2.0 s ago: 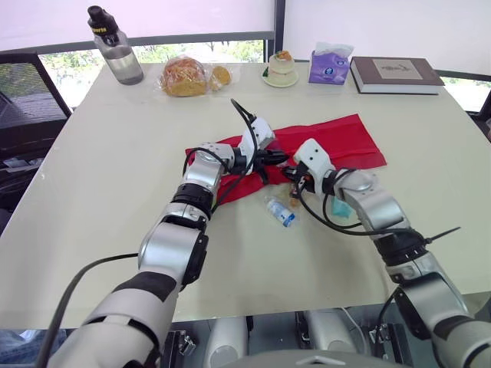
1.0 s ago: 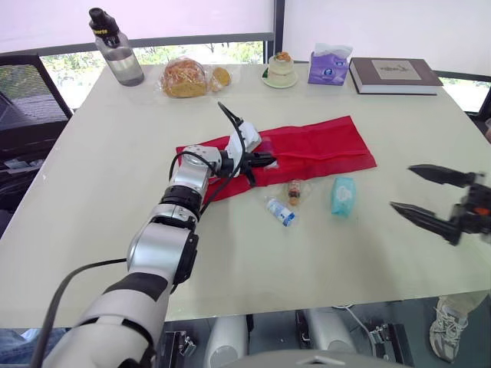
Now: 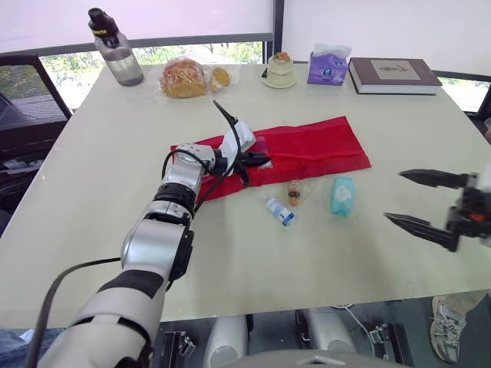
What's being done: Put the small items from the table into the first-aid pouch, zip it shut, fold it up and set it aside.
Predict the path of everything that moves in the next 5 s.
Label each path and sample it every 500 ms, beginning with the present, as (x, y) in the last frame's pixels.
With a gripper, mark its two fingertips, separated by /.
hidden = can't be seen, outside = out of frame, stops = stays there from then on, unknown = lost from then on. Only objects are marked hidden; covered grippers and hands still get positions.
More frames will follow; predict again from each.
red first-aid pouch: (269, 157) (271, 157) (273, 156) (272, 156) (276, 155) (280, 156) stops
small white and purple bottle: (262, 152) (264, 152) (266, 152) (266, 152) (270, 151) (273, 152) (275, 154) (274, 155) stops
small white bottle with blue label: (280, 212) (281, 211) (282, 212) (296, 188) (305, 171) (301, 166) (294, 158) (288, 153) stops
left gripper: (271, 158)/(271, 160) (273, 158)/(273, 161) (275, 158)/(275, 161) (275, 158)/(275, 161) (279, 156)/(279, 159) (283, 156)/(283, 159) (286, 159)/(286, 161) (286, 160)/(286, 162) (282, 159)/(282, 161) stops
right gripper: (384, 214)/(398, 173) (321, 225)/(336, 190) (274, 231)/(288, 208) (296, 200)/(304, 192) (306, 179)/(313, 174) (303, 176)/(310, 168) (297, 174)/(307, 163) (322, 179)/(335, 159) (396, 193)/(413, 159) (426, 201)/(440, 163) (376, 200)/(384, 162)

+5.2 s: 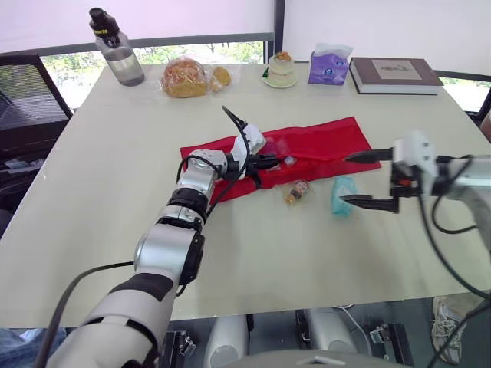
red first-aid pouch: (278, 159) (278, 159) (278, 159) (284, 159) (288, 159) (291, 160) (290, 162) (289, 164) (291, 168) stops
small white and purple bottle: (271, 154) (271, 154) (271, 154) (276, 154) (280, 153) (282, 154) (282, 156) (282, 157) (284, 161) stops
small white bottle with blue label: (285, 152) (285, 152) (285, 152) (290, 151) (294, 151) (296, 152) (294, 152) (293, 153) (295, 156) stops
small brown bottle in clear wrap: (296, 193) (297, 193) (301, 190) (309, 173) (311, 171) (311, 172) (314, 169) (318, 166) (321, 170) (321, 172) (316, 168)
left gripper: (282, 159)/(282, 162) (282, 160)/(282, 162) (282, 161)/(282, 163) (288, 162)/(288, 164) (293, 162)/(293, 164) (297, 163)/(297, 166) (299, 165)/(299, 168) (302, 167)/(302, 170) (302, 173)/(302, 176) stops
right gripper: (338, 197)/(343, 159) (312, 210)/(307, 176) (306, 200)/(303, 183) (313, 182)/(315, 174) (313, 178)/(316, 172) (311, 175)/(314, 169) (309, 168)/(313, 164) (308, 162)/(312, 158) (311, 167)/(315, 159) (318, 183)/(331, 167) (315, 178)/(326, 166)

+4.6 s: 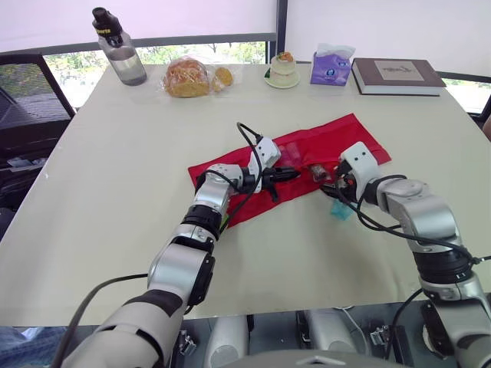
red first-aid pouch: (291, 169) (291, 169) (292, 170) (285, 169) (271, 169) (253, 169) (236, 169) (235, 170) (238, 170) stops
small white and purple bottle: (284, 161) (284, 162) (284, 163) (276, 159) (259, 158) (242, 158) (226, 157) (226, 157) hidden hidden hidden
small white bottle with blue label: (295, 156) (295, 157) (295, 158) (286, 156) (270, 156) (253, 156) (238, 156) (238, 156) hidden hidden hidden
small brown bottle in clear wrap: (321, 173) (315, 167) (309, 161) (296, 152) (282, 153) (266, 153) (251, 154) (250, 154) hidden hidden hidden
green donut zipper charm: (213, 222) (212, 223) (211, 224) (205, 225) hidden hidden hidden hidden (132, 206) stops
left gripper: (300, 173)/(300, 175) (300, 174)/(300, 177) (301, 176)/(301, 179) (290, 166)/(290, 168) (270, 172)/(270, 174) (250, 172)/(250, 174) (233, 173)/(233, 175) (235, 156)/(239, 179) (293, 153)/(302, 181) (301, 156)/(305, 171) (308, 159)/(308, 162)
right gripper: (319, 186)/(335, 169) (314, 176)/(323, 165) (308, 166)/(312, 161) (309, 162)/(315, 160) (355, 197)/(367, 185) (388, 205)/(408, 184) (413, 212)/(441, 183) (410, 207)/(440, 179) (383, 209)/(413, 181) (356, 209)/(388, 192) (330, 209)/(363, 203)

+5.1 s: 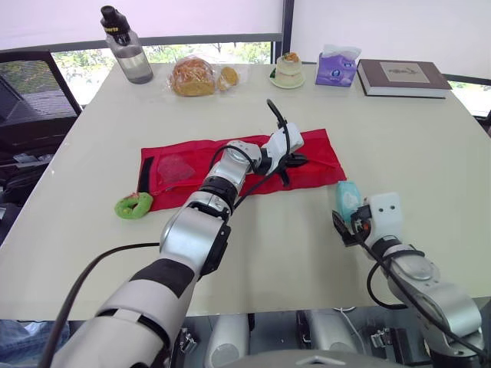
red first-aid pouch: (240, 169) (244, 170) (257, 171) (269, 173) (268, 174) (268, 176) (267, 176) (293, 177) (309, 179) (325, 182) (327, 182)
small white and purple bottle: hidden hidden hidden hidden (256, 162) hidden (254, 163) (277, 168) (293, 169) (309, 171) (312, 172)
small white bottle with blue label: hidden hidden hidden hidden hidden hidden (265, 162) (289, 166) (305, 168) (321, 169) (324, 169)
small brown bottle in clear wrap: hidden hidden hidden hidden hidden hidden (278, 160) (303, 165) (319, 166) (335, 167) (338, 168)
teal packet: (349, 202) (345, 195) (335, 184) (335, 159) (333, 159) (331, 161) (331, 162) (356, 164) (373, 166) (390, 168) (392, 169)
green donut zipper charm: (134, 205) (136, 205) (148, 203) (159, 203) (160, 205) (160, 205) (158, 206) (183, 209) (201, 210) (219, 212) (222, 211)
left gripper: (308, 159)/(308, 162) (313, 160)/(313, 162) (329, 163)/(329, 165) (341, 169)/(341, 171) (343, 170)/(343, 173) (341, 162)/(349, 180) (288, 161)/(292, 190) (263, 163)/(266, 197) (233, 166)/(244, 189) (203, 170)/(222, 182) (224, 173)/(233, 180)
right gripper: (332, 211)/(359, 205) (347, 203)/(354, 201) (338, 192)/(345, 189) (330, 162)/(337, 159) (325, 182)/(349, 177) (355, 193)/(387, 189) (351, 190)/(368, 189) (388, 192)/(392, 190) (393, 195)/(412, 184) (398, 199)/(431, 178) (356, 203)/(379, 169)

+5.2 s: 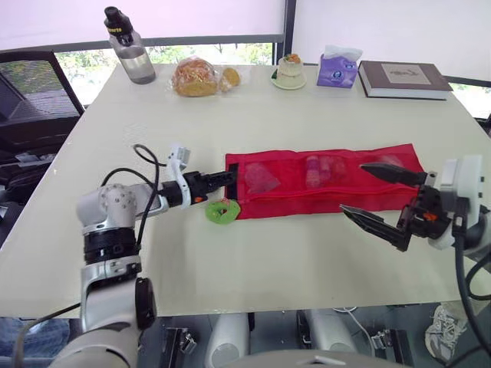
red first-aid pouch: (328, 182) (338, 184) (344, 184) (348, 185) (358, 185) (369, 183) (376, 182) (377, 181) (375, 178) (371, 177) (358, 178)
small white and purple bottle: (313, 172) (325, 174) (333, 175) (337, 175) (345, 175) (355, 174) (362, 173) (363, 172) (361, 170) (356, 169) (344, 170)
small white bottle with blue label: (325, 169) (337, 171) (345, 172) (349, 172) hidden hidden hidden hidden (373, 167) (367, 166) (355, 166)
small brown bottle in clear wrap: (339, 169) (350, 169) hidden hidden hidden hidden hidden hidden (385, 165) (380, 164) (368, 163)
teal packet: (393, 169) (402, 166) (408, 165) (411, 165) (419, 164) (427, 162) (432, 161) hidden (433, 160) (429, 159) (417, 158)
green donut zipper charm: (222, 211) (240, 222) (250, 224) (256, 226) (266, 226) (278, 225) (288, 225) (290, 224) (288, 223) (291, 218) (307, 206)
left gripper: (232, 174)/(237, 179) (248, 182)/(250, 185) (251, 187)/(252, 190) (258, 185)/(260, 188) (269, 184)/(272, 188) (282, 185)/(284, 188) (287, 187)/(289, 190) (284, 189)/(285, 192) (282, 187)/(283, 189) (276, 186)/(277, 188) (262, 189)/(262, 192)
right gripper: (339, 205)/(358, 166) (326, 209)/(345, 167) (319, 211)/(337, 166) (319, 208)/(338, 165) (319, 205)/(339, 163) (320, 204)/(340, 161) (319, 202)/(340, 160) (307, 218)/(325, 178) (287, 241)/(295, 209) (287, 233)/(289, 214) (309, 215)/(312, 209)

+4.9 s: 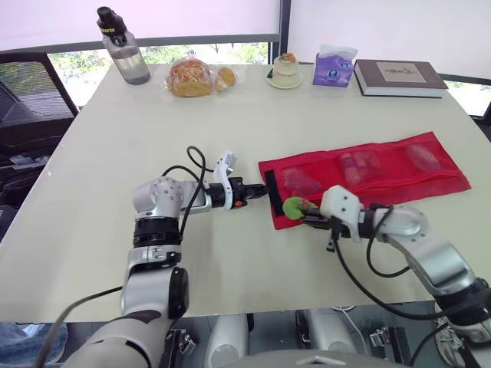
red first-aid pouch: (364, 178) (335, 181) (303, 179) (284, 177) (278, 178) (272, 179) (273, 179) (270, 179) (264, 177) (306, 184) (295, 182)
small white and purple bottle: (350, 169) (319, 170) (291, 170) (270, 169) (265, 170) (259, 170) (261, 170) (258, 170) (251, 168) (289, 175) (297, 176)
small white bottle with blue label: (361, 166) (331, 167) (303, 168) (284, 168) (279, 168) (273, 168) (275, 168) (272, 167) (265, 166) (303, 173) (310, 173)
small brown bottle in clear wrap: (374, 163) (344, 165) (317, 166) (298, 167) (293, 167) (287, 166) (288, 166) (286, 166) (279, 165) (317, 172) (324, 173)
teal packet: (423, 158) (394, 159) (370, 166) (351, 169) (346, 168) (340, 167) (342, 168) (339, 167) (332, 166) (372, 171) (355, 159)
green donut zipper charm: (298, 209) (343, 194) (383, 190) (421, 189) (415, 185) (396, 180) (396, 181) (392, 180) (379, 183) (417, 185) (374, 153)
left gripper: (269, 188)/(269, 191) (236, 192)/(236, 194) (205, 182)/(205, 185) (184, 177)/(184, 179) (173, 180)/(178, 184) (154, 179)/(172, 185) (193, 149)/(208, 171) (232, 153)/(233, 188) (240, 159)/(238, 198) (245, 155)/(244, 195) (248, 151)/(250, 190)
right gripper: (300, 219)/(302, 212) (348, 201)/(351, 196) (388, 198)/(391, 193) (426, 195)/(429, 190) (419, 192)/(429, 187) (395, 194)/(422, 188) (377, 199)/(403, 200) (356, 190)/(368, 190) (355, 190)/(360, 188) (405, 194)/(408, 191) (365, 169)/(369, 165)

